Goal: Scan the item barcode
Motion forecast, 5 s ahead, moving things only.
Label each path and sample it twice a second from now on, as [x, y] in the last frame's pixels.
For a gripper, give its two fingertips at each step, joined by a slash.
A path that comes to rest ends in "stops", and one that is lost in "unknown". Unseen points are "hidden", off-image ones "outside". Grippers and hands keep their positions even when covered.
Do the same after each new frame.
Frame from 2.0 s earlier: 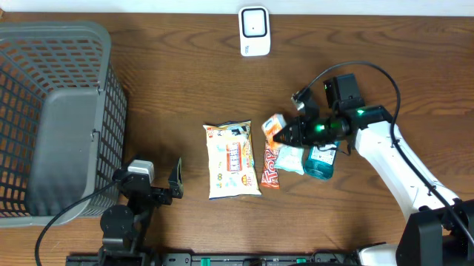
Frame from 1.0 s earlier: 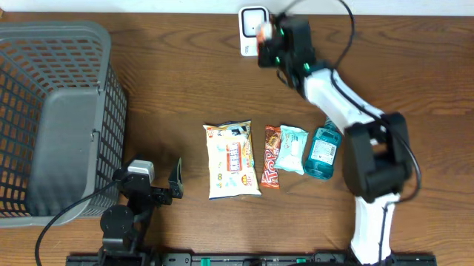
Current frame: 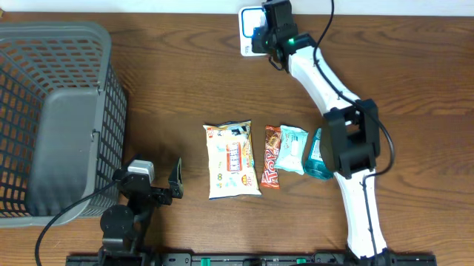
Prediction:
small orange and white box: [258, 36] hidden hidden [473, 129] [456, 132] stops
robot's right gripper: [264, 34]/[265, 34] outside [456, 76]/[457, 76] outside outside outside [314, 71]/[348, 81] [265, 130]/[288, 128] [275, 139]/[292, 136] [288, 151]/[301, 148] [284, 150]/[284, 150]

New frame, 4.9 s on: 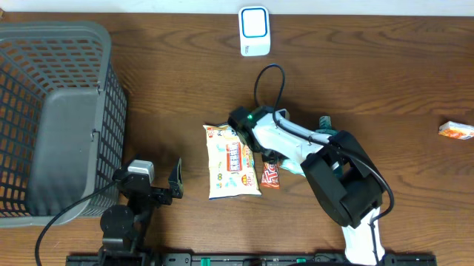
light teal wipes packet: [292, 152] [263, 150] [241, 144] [232, 144] [234, 152] [245, 163] [256, 159] [275, 115] [264, 58] hidden hidden
robot's right gripper: [293, 150]/[293, 150] [254, 147]/[254, 147] [232, 143]/[232, 143] [228, 139]/[228, 139] [229, 152]/[229, 152] [233, 155]/[233, 155] [251, 174]/[251, 174] [276, 109]/[276, 109] [263, 59]/[263, 59] [250, 27]/[250, 27] [244, 4]/[244, 4]

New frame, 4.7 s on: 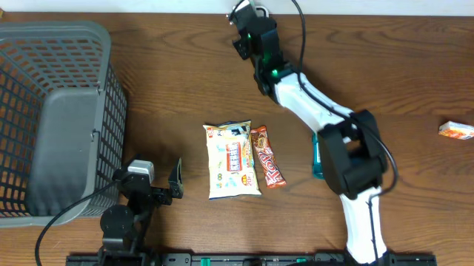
small orange and white box: [456, 131] [456, 131] [456, 131] [456, 131] [456, 131] [456, 131] [457, 131] [457, 132] [458, 133] [468, 156] hidden
light teal wipes packet: hidden [250, 9] [246, 9] [261, 24] [280, 42] [300, 61] [347, 85] [402, 110] [447, 128] [450, 123] hidden
robot's right gripper: [248, 17]/[248, 17] [246, 8]/[246, 8] [248, 18]/[248, 18] [243, 15]/[243, 15] [252, 31]/[252, 31] [293, 54]/[293, 54] [373, 80]/[373, 80] [422, 103]/[422, 103] [461, 117]/outside [446, 78]/outside [374, 36]/[417, 46]

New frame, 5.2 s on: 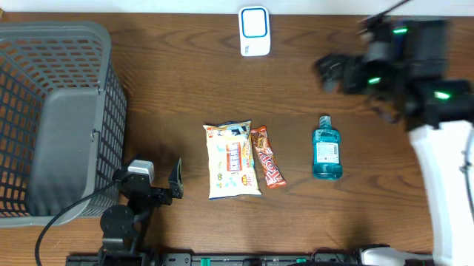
red candy bar: [267, 157] [267, 157] [267, 157] [267, 157] [267, 157] [267, 157] [272, 157] [274, 158] [261, 165] stops
robot's right gripper: [311, 70]/[348, 71] [249, 156]/[279, 148] [250, 171]/[275, 160] [249, 158]/[273, 148] [260, 158]/[282, 151] [256, 151]/[272, 146] [261, 157]/[272, 151] [271, 161]/[271, 161] [258, 152]/[258, 152] [245, 156]/[254, 154] [252, 161]/[266, 158]

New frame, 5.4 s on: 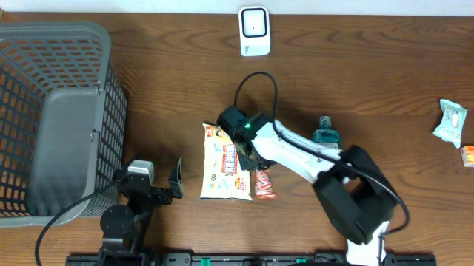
red candy bar: [261, 168] [262, 168] [263, 168] [258, 165] [252, 161] [248, 155] [246, 148] [244, 145] [242, 157] [242, 164] [242, 164]
white and yellow snack bag: [227, 162] [227, 162] [227, 162] [224, 163] [220, 164] [218, 165] [218, 165] [218, 165] [218, 165] [209, 166] [209, 166]
robot's right gripper: [256, 162]/[266, 159] [262, 169]/[277, 165] [267, 168]/[267, 168] [251, 176]/[251, 176] [245, 161]/[245, 161] [243, 158]/[243, 158] [241, 143]/[241, 143] [242, 147]/[242, 147] [235, 160]/[236, 160] [226, 160]/[251, 152] [233, 156]/[257, 142]

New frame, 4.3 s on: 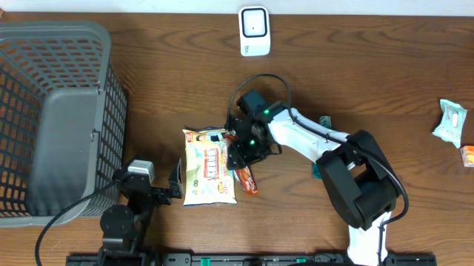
red candy bar: [241, 164] [242, 164] [242, 164] [242, 164] [242, 164] [243, 164] [243, 164] [244, 157] [243, 156] [232, 150] [224, 146]
robot's right gripper: [229, 167]/[241, 163] [224, 151]/[254, 136] [230, 157]/[257, 143] [228, 168]/[254, 155] [234, 173]/[259, 160] [233, 178]/[256, 164] [236, 175]/[257, 162] [246, 159]/[249, 157] [242, 162]/[242, 162] [230, 160]/[230, 160] [221, 151]/[221, 151]

